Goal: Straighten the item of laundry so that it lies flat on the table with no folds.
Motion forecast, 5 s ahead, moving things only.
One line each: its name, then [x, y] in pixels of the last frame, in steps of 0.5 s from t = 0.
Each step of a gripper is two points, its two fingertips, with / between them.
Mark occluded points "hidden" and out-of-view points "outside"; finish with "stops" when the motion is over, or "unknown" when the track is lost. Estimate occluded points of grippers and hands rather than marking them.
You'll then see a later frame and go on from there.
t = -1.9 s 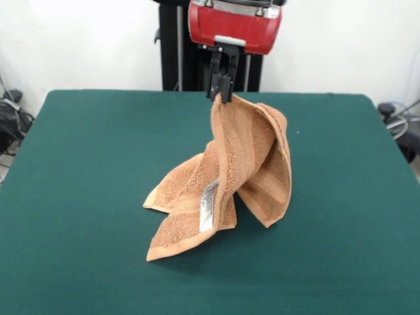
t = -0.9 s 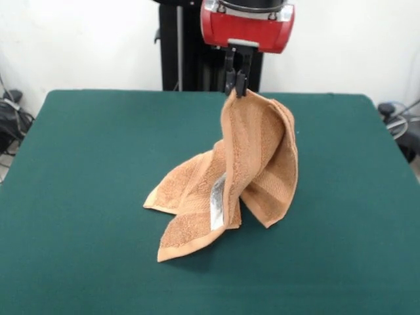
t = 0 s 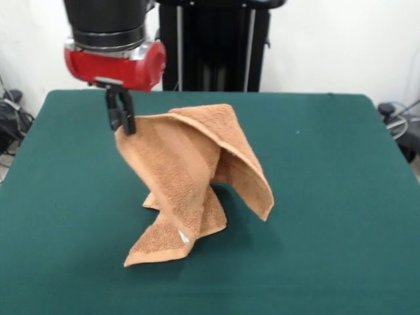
orange towel: [192, 176] [186, 177] [190, 173] [167, 164] [140, 151] [115, 130] [117, 112] [93, 99] [82, 89] [91, 78] [86, 72]
gripper: [130, 133]/[130, 133] [122, 140]/[122, 140] [131, 120]/[131, 120] [126, 78]/[126, 78] [125, 30]/[125, 30] outside outside outside outside outside outside

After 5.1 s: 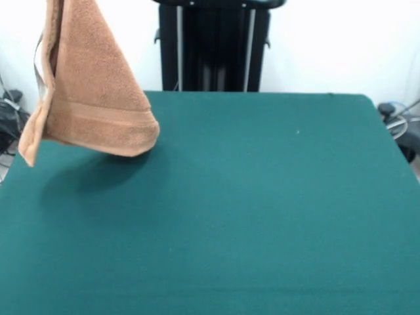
orange towel: [85, 71] [75, 66] [41, 57] [43, 52] [47, 18] [82, 3] [57, 16] [51, 54] [79, 55] [66, 41] [80, 65]

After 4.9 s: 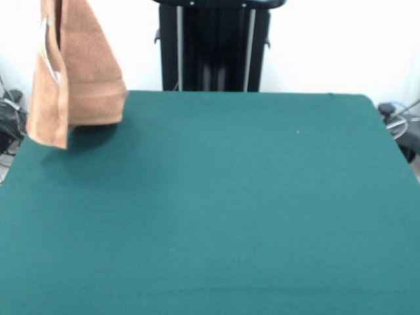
orange towel: [75, 53] [99, 112] [107, 130] [115, 127] [132, 117] [141, 111] [142, 109] [166, 124] [197, 137] [203, 143] [207, 149]
gripper: outside [72, 31]/[72, 31] [124, 68]/[124, 68] [151, 55]/[151, 55] [165, 23]/[165, 23] [162, 2]/[162, 2] outside [230, 27]/[230, 27] [292, 55]/[292, 55] [291, 75]/[291, 75] [297, 109]/[297, 109]

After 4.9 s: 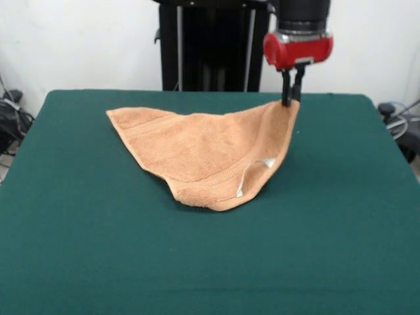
orange towel: [207, 148] [209, 151] [211, 151] [212, 154] stops
gripper: [296, 106]/[296, 106] [309, 123]/[309, 123] [314, 121]/[314, 121] [320, 117]/[311, 116] [325, 121]/[303, 118] [312, 129]/[288, 125] [287, 136]/[262, 133] [279, 148]/[255, 145] [280, 159]/[256, 156] [294, 151]/[272, 150] [280, 156]/[258, 155]

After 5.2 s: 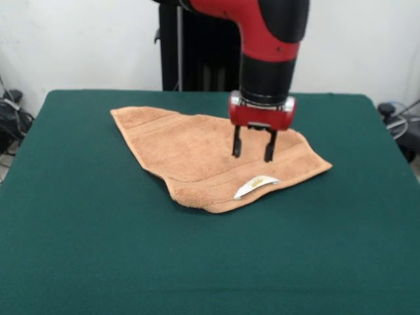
gripper: [265, 159]/[241, 156] [280, 150]/[253, 147] [230, 183]/[202, 176] [224, 214]/[199, 211] [244, 212]/[219, 209] [251, 202]/[224, 199] [241, 177]/[213, 173] [233, 145]/[205, 141] [245, 145]/[218, 142] [265, 157]/[241, 156] [273, 167]/[250, 166]

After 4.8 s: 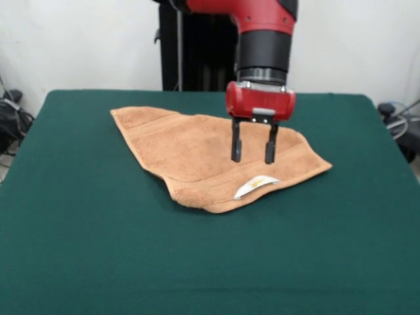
gripper: [273, 165]/[250, 164] [262, 167]/[240, 167] [260, 168]/[239, 168] [267, 171]/[247, 172] [267, 173]/[247, 174] [267, 174]/[247, 174] [268, 176]/[248, 177] [268, 176]/[248, 177] stops

